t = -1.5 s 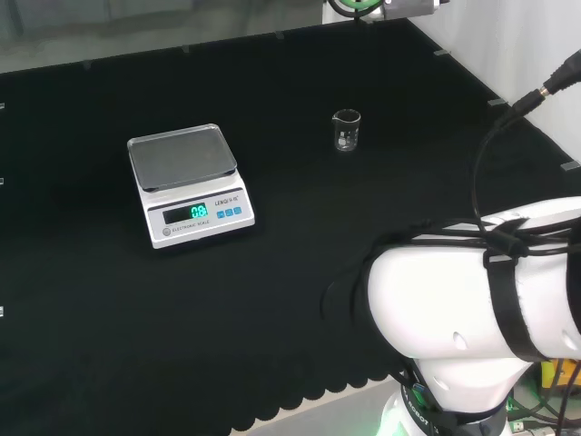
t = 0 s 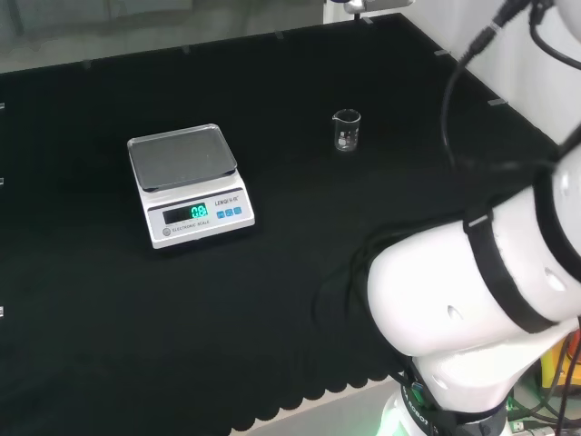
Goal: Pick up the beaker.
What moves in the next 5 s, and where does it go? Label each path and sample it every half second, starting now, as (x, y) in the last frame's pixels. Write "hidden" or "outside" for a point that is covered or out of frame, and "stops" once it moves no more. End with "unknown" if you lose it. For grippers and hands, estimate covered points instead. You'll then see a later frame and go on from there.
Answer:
robot's hand: outside outside (327, 34) (343, 45) (346, 66) (346, 88) (333, 106) (324, 108) (329, 121) (344, 126) (350, 132)

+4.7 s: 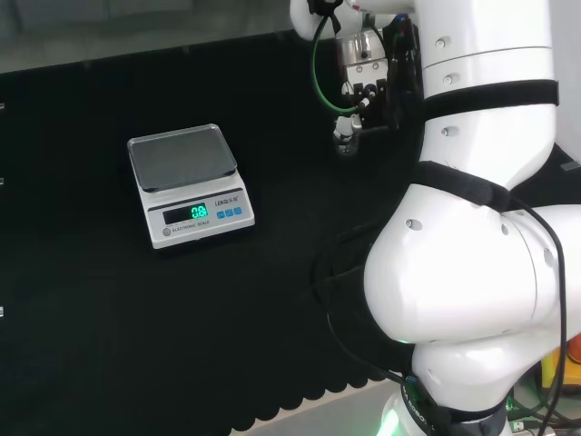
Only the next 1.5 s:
small glass beaker: (347, 134) (342, 134) (338, 123) (330, 103)
robot's hand: (347, 127) (348, 131) (344, 122) (336, 98)

